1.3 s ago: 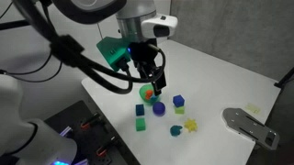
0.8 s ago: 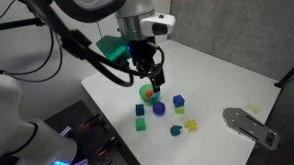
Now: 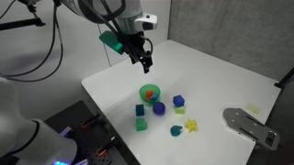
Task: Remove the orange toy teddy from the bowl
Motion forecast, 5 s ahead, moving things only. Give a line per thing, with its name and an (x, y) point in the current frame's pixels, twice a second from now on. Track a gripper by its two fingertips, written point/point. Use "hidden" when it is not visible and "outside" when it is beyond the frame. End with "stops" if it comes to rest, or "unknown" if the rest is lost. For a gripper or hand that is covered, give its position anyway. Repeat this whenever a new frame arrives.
orange toy teddy: (149, 94) (149, 94) (149, 94) (149, 94) (149, 94) (149, 94) (149, 94) (148, 94) (149, 95) (150, 88) (144, 77)
small light blue toy: (154, 97) (154, 97) (154, 97) (154, 97) (154, 97) (154, 97) (154, 97) (154, 97) (154, 98) (153, 99) (148, 97)
gripper: (146, 73)/(135, 64) (147, 75)/(138, 66) (147, 81)/(139, 74) (151, 90)/(143, 84) (151, 93)/(144, 87) (150, 94)/(145, 87) (150, 95)/(144, 89) (150, 95)/(144, 89) (150, 95)/(147, 92) (150, 86)/(148, 85) (144, 74)/(143, 73)

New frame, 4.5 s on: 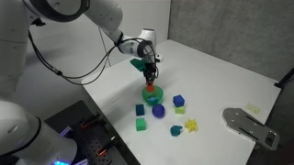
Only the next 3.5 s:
orange toy teddy: (150, 87) (144, 76) (139, 79) (135, 83) (137, 85) stops
small light blue toy: (153, 99) (147, 96) stops
gripper: (150, 85)/(148, 84) (144, 74)/(142, 73) (136, 75)/(134, 74) (135, 82)/(134, 81) (139, 82)/(135, 80) (145, 72)/(137, 67) (155, 67)/(147, 61) (160, 70)/(149, 64)

